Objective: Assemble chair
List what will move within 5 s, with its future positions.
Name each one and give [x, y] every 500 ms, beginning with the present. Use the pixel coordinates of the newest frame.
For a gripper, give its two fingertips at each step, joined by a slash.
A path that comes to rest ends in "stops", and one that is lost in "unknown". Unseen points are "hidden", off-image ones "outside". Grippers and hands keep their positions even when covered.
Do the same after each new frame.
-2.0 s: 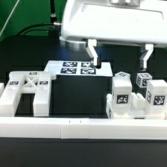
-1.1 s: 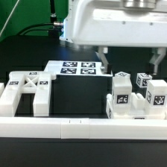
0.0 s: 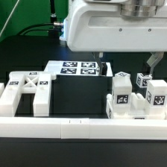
white chair seat: [138, 109] [138, 109] [136, 109] [138, 110] [139, 110] [140, 111] stops
white chair leg with tags: [157, 97] [157, 97] [155, 97] [156, 98] [158, 99] [160, 100] [161, 101] stops
gripper: [106, 75]/[142, 74] [104, 86]/[141, 85] [113, 90]/[131, 90] [114, 90]/[130, 91] [117, 89]/[132, 93] [117, 88]/[127, 93] [120, 87]/[124, 91] [113, 84]/[134, 93] [107, 85]/[139, 92] [108, 86]/[145, 89] [113, 86]/[138, 87]

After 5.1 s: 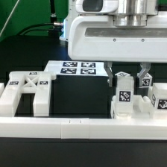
gripper: [114, 86]/[137, 87] [116, 86]/[132, 87] [114, 86]/[127, 89] [115, 85]/[123, 89] [119, 85]/[118, 89] [122, 82]/[126, 92] [117, 82]/[136, 91] [109, 84]/[143, 90] [109, 87]/[140, 90] [117, 88]/[132, 90] [118, 88]/[129, 92]

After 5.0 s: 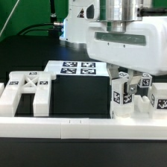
white chair leg with tags: [123, 98] [124, 98] [125, 98] [125, 99] [125, 99] [125, 99] [125, 99] [127, 99] [126, 99] [127, 99] [127, 99]
gripper: [118, 88]/[129, 92] [120, 88]/[126, 92] [130, 89]/[126, 92] [129, 87]/[123, 94] [122, 87]/[129, 95] [107, 86]/[133, 93] [106, 89]/[140, 96] [118, 91]/[141, 95] [120, 92]/[134, 95] [124, 91]/[131, 96] [128, 91]/[129, 96]

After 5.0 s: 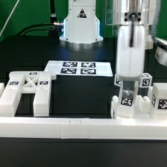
gripper: [128, 91]/[129, 96] [134, 93]/[127, 96] [132, 91]/[128, 98] [119, 88]/[135, 97] [110, 89]/[138, 96] [111, 87]/[148, 90] [108, 85]/[145, 85] [116, 80]/[147, 78] [120, 79]/[152, 76] [115, 81]/[146, 77] [112, 89]/[134, 81]

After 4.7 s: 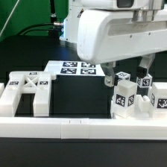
gripper: [114, 83]/[140, 77] [110, 95]/[133, 87] [117, 94]/[129, 90] [116, 93]/[129, 91] [115, 92]/[131, 94] [117, 91]/[131, 95] [122, 92]/[130, 96] [116, 90]/[136, 99] [111, 91]/[145, 96] [111, 93]/[148, 95] [105, 95]/[139, 95]

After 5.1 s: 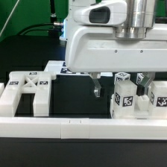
gripper: [104, 96]/[138, 95] [113, 94]/[142, 94] [119, 94]/[134, 94] [115, 94]/[131, 96] [114, 93]/[126, 97] [115, 92]/[121, 97] [118, 91]/[118, 97] [114, 88]/[120, 98] [109, 86]/[133, 98] [101, 84]/[135, 91] [100, 72]/[137, 75]

